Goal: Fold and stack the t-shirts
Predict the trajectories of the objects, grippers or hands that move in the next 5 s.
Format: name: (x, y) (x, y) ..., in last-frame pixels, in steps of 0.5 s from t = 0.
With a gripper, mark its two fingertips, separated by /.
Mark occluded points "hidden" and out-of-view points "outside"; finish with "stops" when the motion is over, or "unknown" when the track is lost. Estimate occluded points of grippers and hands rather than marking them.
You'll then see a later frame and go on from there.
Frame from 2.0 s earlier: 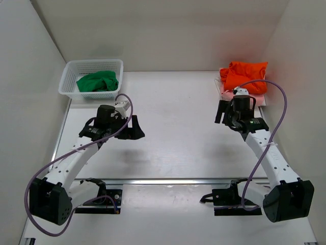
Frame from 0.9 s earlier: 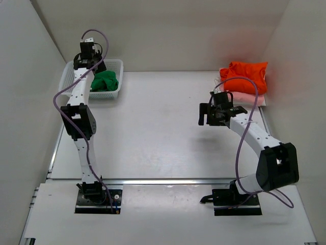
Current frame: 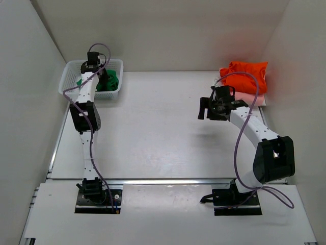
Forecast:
green t-shirt: (99, 82) (145, 67) (171, 148) (171, 148) (172, 147) (172, 144) (167, 125) (169, 112) (160, 120) (155, 124) (154, 125)
robot's left gripper: (107, 79)/(107, 79) (132, 47)/(132, 47) (138, 119)/(144, 116) (144, 148)/(150, 148) (147, 166)/(160, 166) (154, 160)/(154, 160) (135, 98)/(135, 98) (136, 60)/(136, 60) (125, 96)/(134, 93) (113, 118)/(122, 116) (135, 147)/(140, 143)
robot's right gripper: (198, 117)/(211, 118) (205, 118)/(218, 121) (197, 126)/(210, 127) (180, 153)/(188, 152) (181, 165)/(185, 164) (185, 151)/(185, 151) (214, 104)/(214, 104) (210, 129)/(210, 129) (165, 176)/(165, 176) (135, 163)/(135, 163) (145, 140)/(145, 140)

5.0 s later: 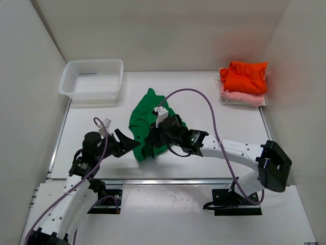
green t-shirt: (154, 125) (154, 125) (153, 123) (149, 122) (145, 121) (144, 117) (151, 86) (160, 105) (164, 97) (162, 92) (165, 91)
robot's left gripper: (134, 147)/(140, 143) (140, 146)/(143, 142) (139, 140)/(139, 140) (115, 113)/(115, 113) (117, 117)/(117, 117) (115, 116)/(115, 116) (95, 50)/(95, 50) (102, 63)/(102, 63) (97, 52)/(97, 52) (113, 48)/(113, 48) (95, 28)/(95, 28)
robot's right gripper: (145, 140)/(145, 140) (144, 139)/(144, 139) (141, 142)/(142, 142) (188, 126)/(198, 129) (171, 136)/(178, 140) (169, 131)/(169, 132) (203, 75)/(204, 75) (215, 91)/(215, 91) (228, 82)/(228, 82) (209, 73)/(209, 73) (216, 44)/(216, 44)

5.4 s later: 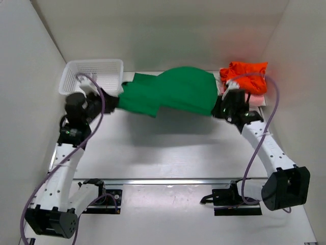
green t-shirt: (172, 91) (173, 109) (173, 110) (173, 110) (171, 113) (170, 119) (170, 123) (169, 119) stops
robot's left gripper: (119, 98)/(119, 98) (120, 132)/(127, 129) (132, 154)/(140, 151) (140, 154)/(140, 154) (133, 152)/(133, 152) (128, 154)/(128, 154) (128, 141)/(128, 141) (127, 126)/(127, 126) (127, 117)/(128, 117) (128, 129)/(132, 127) (127, 143)/(130, 142)
robot's right gripper: (211, 112)/(211, 112) (215, 138)/(225, 143) (223, 138)/(234, 145) (222, 139)/(231, 144) (223, 144)/(223, 144) (220, 155)/(220, 155) (223, 156)/(223, 156) (223, 141)/(223, 141) (221, 131)/(222, 132) (220, 129)/(226, 133) (206, 134)/(213, 136)

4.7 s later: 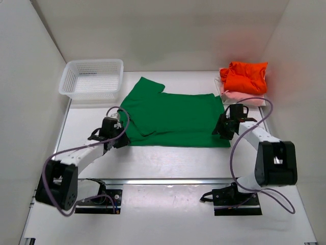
green t-shirt: (169, 117) (169, 118) (169, 120) (170, 121) (172, 128) stops
robot's left gripper: (128, 143)/(131, 142) (126, 148)/(127, 148) (123, 138)/(124, 138) (126, 144)/(127, 144) (127, 163)/(127, 163) (131, 106)/(133, 106) (138, 96)/(145, 94) (136, 82)/(146, 81) (138, 90)/(138, 90) (139, 97)/(139, 97) (137, 94)/(137, 94)
robot's right gripper: (212, 133)/(218, 135) (203, 135)/(211, 138) (203, 141)/(211, 144) (203, 141)/(212, 144) (208, 142)/(218, 146) (210, 116)/(222, 119) (213, 107)/(220, 111) (214, 105)/(222, 110) (216, 104)/(225, 110) (217, 101)/(225, 106) (219, 105)/(219, 105)

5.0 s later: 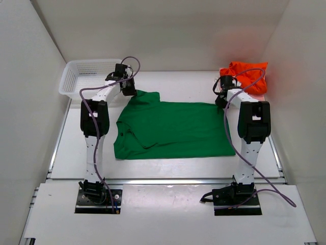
green t-shirt: (172, 128) (172, 131) (173, 135) (173, 139) (173, 140) (173, 140) (174, 139) (174, 125) (168, 124) (166, 124) (162, 124)
robot's left gripper: (137, 94)/(137, 94) (133, 100)/(133, 100) (128, 119)/(128, 119) (126, 132)/(126, 132) (126, 138)/(126, 138) (120, 140)/(126, 139) (137, 140)/(140, 140) (155, 98)/(156, 98) (145, 91)/(145, 91) (157, 84)/(159, 83) (147, 154)/(150, 154)
robot's right gripper: (219, 105)/(219, 105) (219, 106)/(219, 106) (224, 114)/(224, 114) (227, 119)/(227, 119) (225, 133)/(225, 133) (220, 134)/(228, 138) (213, 122)/(218, 124) (193, 144)/(197, 145) (190, 148)/(192, 148) (193, 145)/(198, 146) (194, 156)/(196, 157)

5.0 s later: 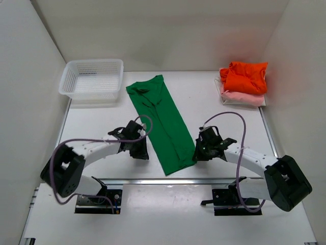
green t-shirt: (162, 124) (160, 126) (159, 125) (159, 134) (158, 124) (158, 118) (158, 117) (158, 117) (157, 117) (158, 127) (159, 135)
robot's left gripper: (146, 158)/(149, 158) (147, 167)/(153, 166) (156, 173)/(162, 173) (149, 181)/(149, 181) (143, 153)/(143, 153) (139, 128)/(142, 126) (136, 127)/(144, 123) (132, 146)/(139, 142) (143, 147)/(148, 144) (141, 155)/(141, 155) (136, 156)/(136, 156)
robot's right gripper: (193, 159)/(193, 159) (186, 164)/(186, 164) (183, 165)/(184, 165) (183, 177)/(183, 177) (178, 148)/(178, 148) (172, 119)/(174, 119) (183, 118)/(193, 119) (177, 142)/(187, 144) (177, 145)/(177, 145) (179, 156)/(179, 156) (180, 159)/(180, 159)

